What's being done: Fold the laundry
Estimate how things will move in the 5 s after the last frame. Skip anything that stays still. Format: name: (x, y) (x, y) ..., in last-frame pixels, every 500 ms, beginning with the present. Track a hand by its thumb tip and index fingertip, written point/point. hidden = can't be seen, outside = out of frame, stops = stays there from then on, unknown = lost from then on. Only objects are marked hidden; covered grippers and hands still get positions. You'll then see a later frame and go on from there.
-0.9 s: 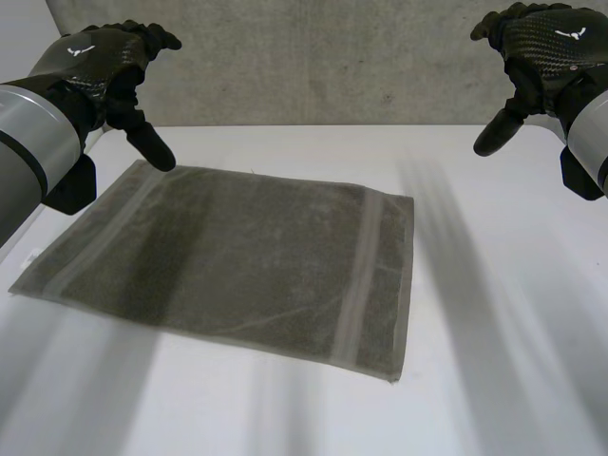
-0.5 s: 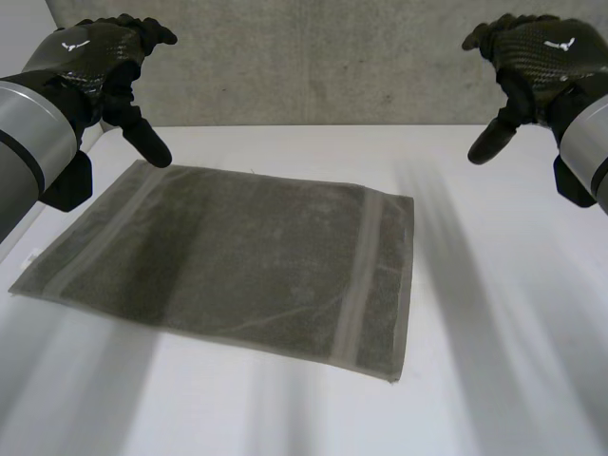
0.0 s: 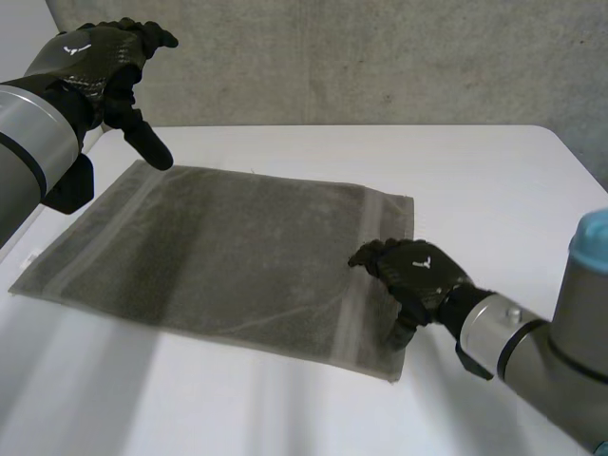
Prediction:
left robot hand: (166, 164)/(176, 43) (168, 168)/(178, 48) (170, 186)/(183, 71) (175, 263)/(200, 164) (171, 306)/(203, 217) (158, 300)/(192, 210) (157, 301)/(191, 211) (157, 302)/(190, 212) stops
right robot hand: (392, 346)/(351, 263) (394, 368)/(353, 293) (395, 383)/(356, 317) (396, 372)/(362, 314) (394, 366)/(363, 312) (387, 364)/(360, 309) (392, 354)/(361, 296) (397, 357)/(361, 295) (397, 363)/(360, 303) (392, 347)/(358, 298) (408, 333)/(376, 291)

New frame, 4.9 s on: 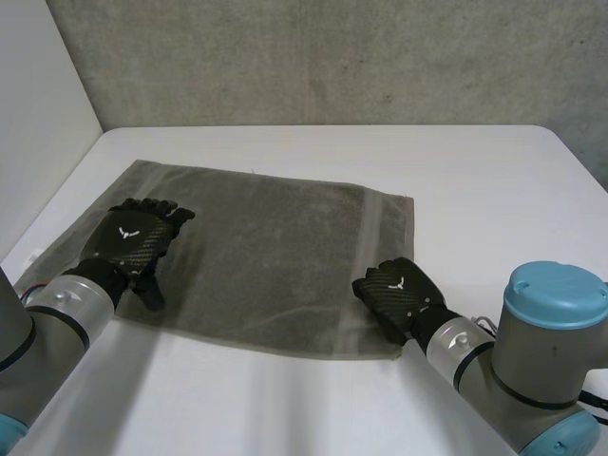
grey-green towel: (242, 262) (242, 263) (242, 263) (242, 263) (252, 265) (278, 269) (304, 273) (337, 276) stops
left robot hand: (159, 306)/(193, 216) (160, 308)/(194, 217) (161, 309)/(196, 219) (161, 309)/(196, 219) (161, 309)/(196, 219) (161, 309)/(196, 219) (161, 309)/(196, 219) (161, 314)/(198, 223) (159, 383)/(210, 298) (171, 372)/(217, 292) (172, 375)/(217, 296)
right robot hand: (390, 337)/(358, 294) (480, 318)/(447, 276) (385, 387)/(333, 305) (393, 384)/(344, 306) (414, 371)/(368, 300) (454, 343)/(412, 284) (494, 314)/(456, 268) (545, 285)/(507, 247) (537, 278)/(506, 239) (535, 286)/(503, 246) (535, 287)/(503, 247)

